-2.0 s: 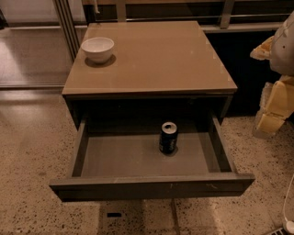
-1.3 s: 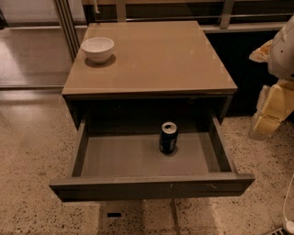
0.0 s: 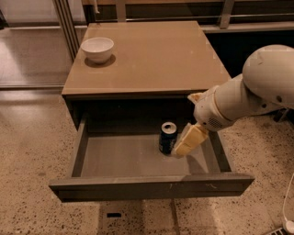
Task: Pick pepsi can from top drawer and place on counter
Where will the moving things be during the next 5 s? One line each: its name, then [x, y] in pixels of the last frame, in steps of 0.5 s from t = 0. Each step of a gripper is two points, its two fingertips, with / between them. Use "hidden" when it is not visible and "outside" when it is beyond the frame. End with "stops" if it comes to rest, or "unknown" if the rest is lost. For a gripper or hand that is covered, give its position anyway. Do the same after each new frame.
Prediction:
blue pepsi can: [169, 138] [169, 138] [169, 138] [169, 138] [169, 138] [169, 138] [169, 138] [168, 138] [168, 138] [166, 138] [164, 121]
robot gripper with yellow fingers: [175, 155]/[188, 97] [168, 160]/[185, 106] [172, 161]/[189, 107] [176, 159]/[192, 115] [176, 150]/[188, 126] [171, 152]/[187, 125] [166, 155]/[185, 123] [160, 151]/[177, 123] [157, 145]/[171, 124] [157, 144]/[170, 124] [156, 128]/[168, 106]

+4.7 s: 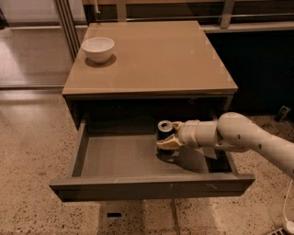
blue pepsi can: [165, 138] [164, 112] [162, 87] [162, 86] [164, 81] [166, 73] [167, 66] [168, 61] [169, 63] stops
robot gripper with yellow fingers: [157, 144]/[169, 124] [156, 120]/[168, 97] [154, 97]/[166, 69] [155, 98]/[166, 68] [156, 92]/[168, 63] [158, 83]/[171, 55] [159, 75]/[173, 49] [159, 70]/[173, 45] [160, 70]/[175, 48] [161, 71]/[176, 50] [161, 71]/[176, 51]

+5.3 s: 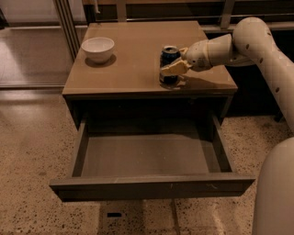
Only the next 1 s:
robot gripper with yellow fingers: [161, 71]/[176, 51] [161, 74]/[176, 51] [161, 81]/[177, 51]

